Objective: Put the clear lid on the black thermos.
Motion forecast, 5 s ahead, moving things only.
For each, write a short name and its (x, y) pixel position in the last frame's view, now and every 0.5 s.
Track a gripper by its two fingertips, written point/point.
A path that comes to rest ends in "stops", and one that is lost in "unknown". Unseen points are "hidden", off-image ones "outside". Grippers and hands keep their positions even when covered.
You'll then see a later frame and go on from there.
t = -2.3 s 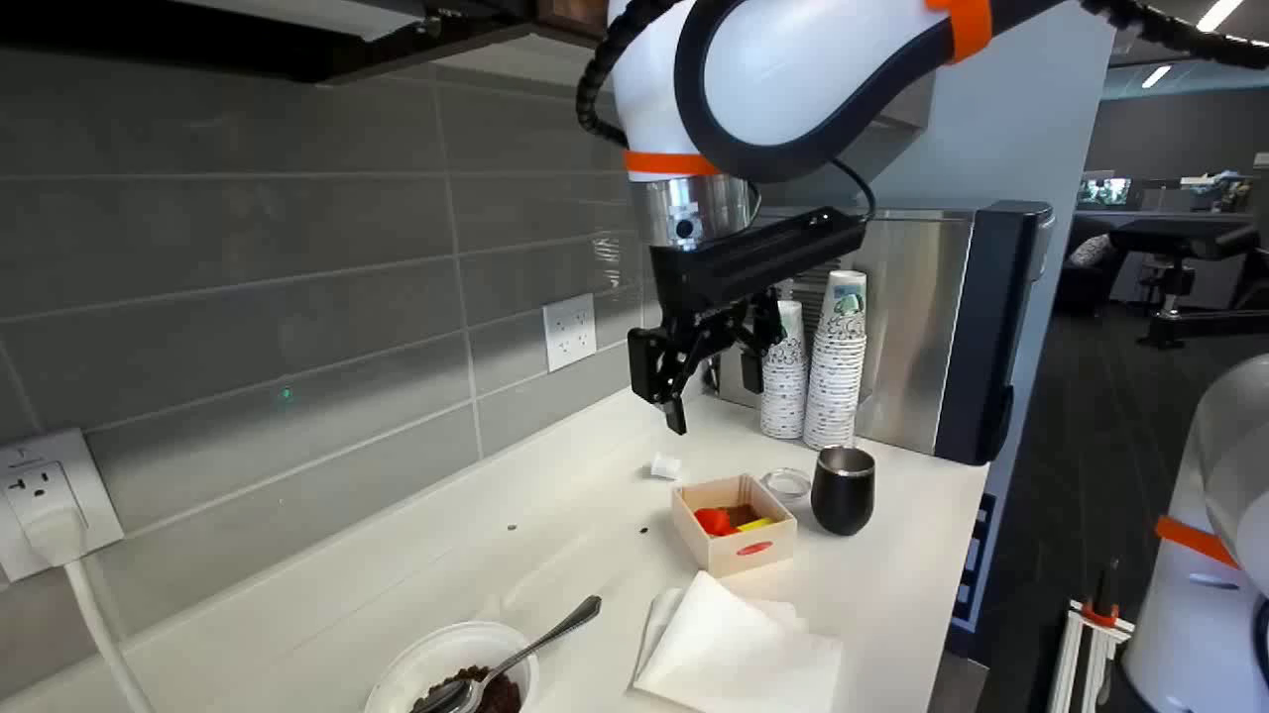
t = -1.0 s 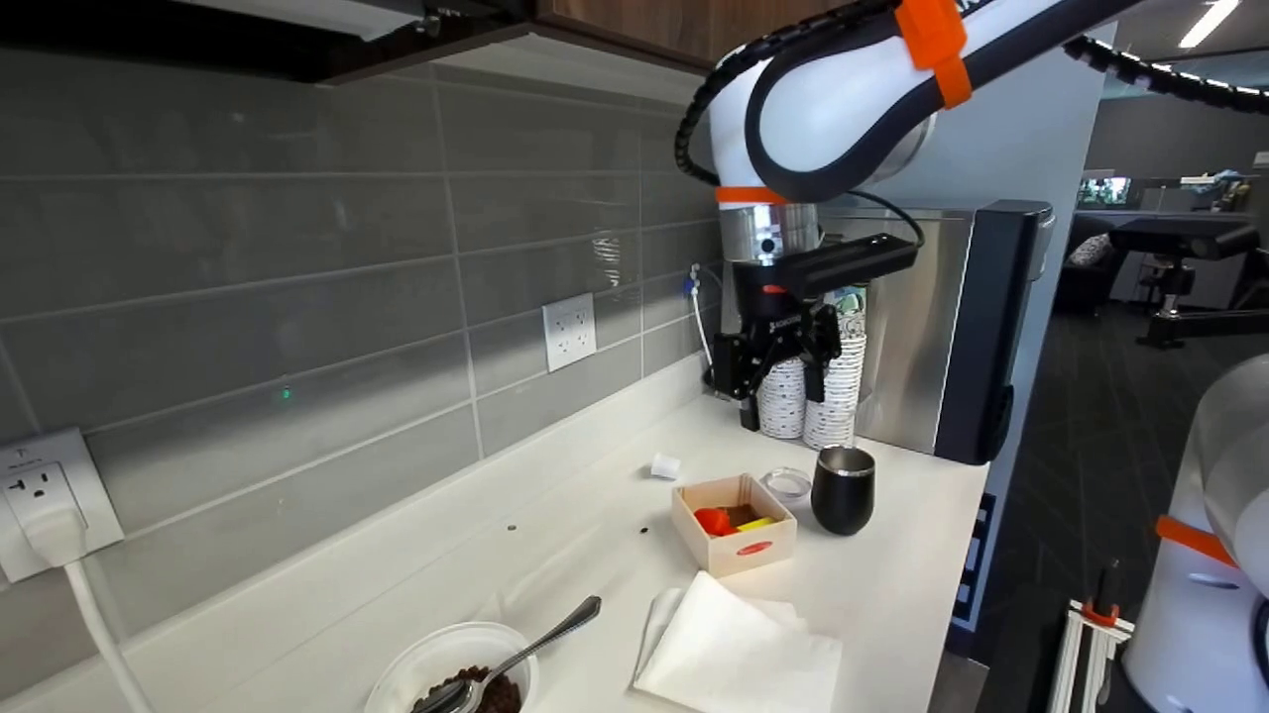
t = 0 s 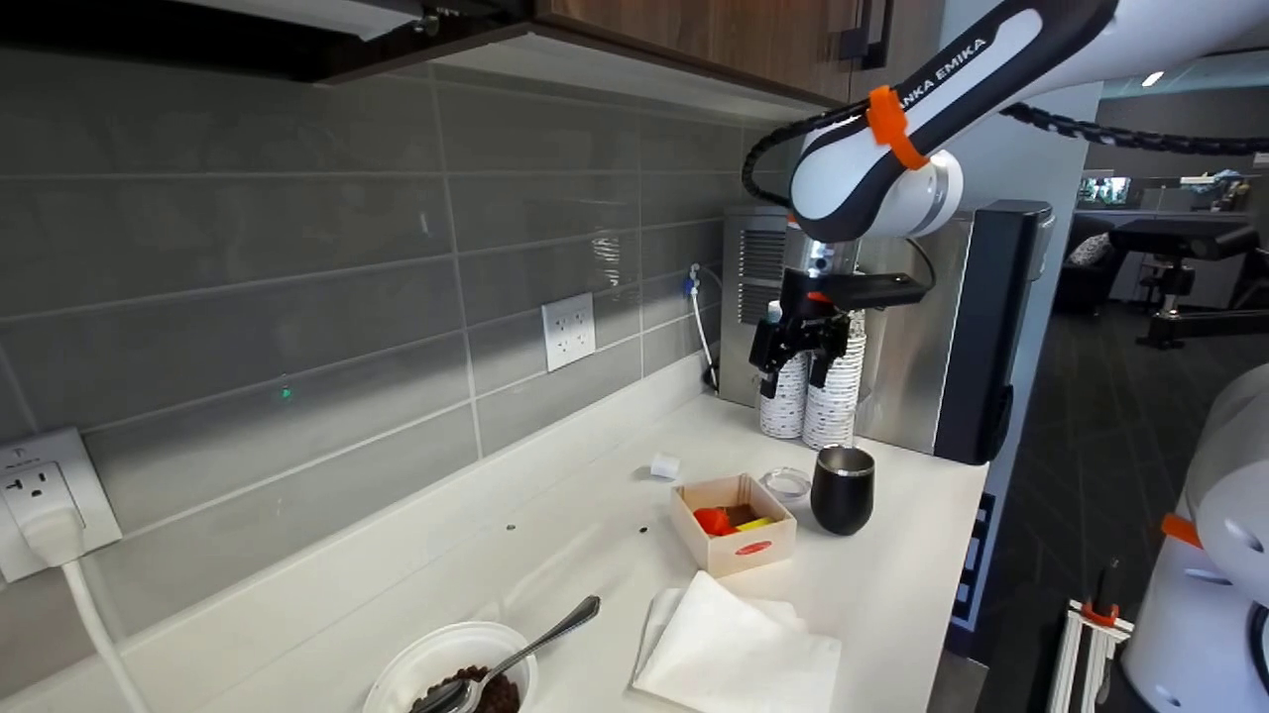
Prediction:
gripper: (815, 387)/(770, 397) (791, 397)/(746, 405) (795, 414)/(749, 419) (804, 448)/(758, 455) (802, 461)/(755, 466) (804, 474)/(756, 479) (807, 475)/(758, 479) (812, 476)/(763, 480) (817, 477)/(767, 482) stops

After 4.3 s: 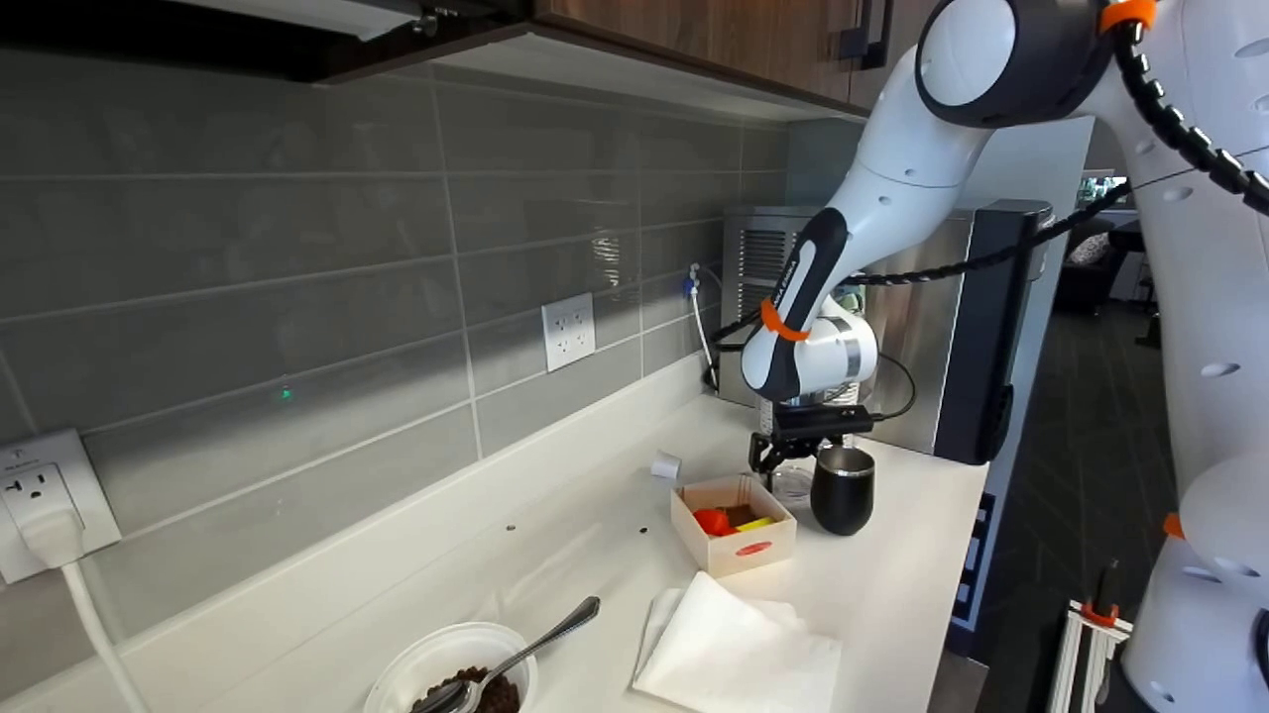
clear plastic lid: (787, 485) (789, 485) (790, 484) (787, 478) (782, 454) (790, 439) (807, 435) (825, 433) (848, 437) stops
gripper: (821, 484)/(771, 490) (822, 486)/(773, 492) (814, 485)/(768, 490) (809, 482)/(766, 487) (802, 459)/(758, 463) (804, 440)/(759, 442) (822, 431)/(775, 434) (850, 438)/(800, 444) (875, 440)/(823, 446) (888, 444)/(835, 449) (876, 442)/(824, 447)

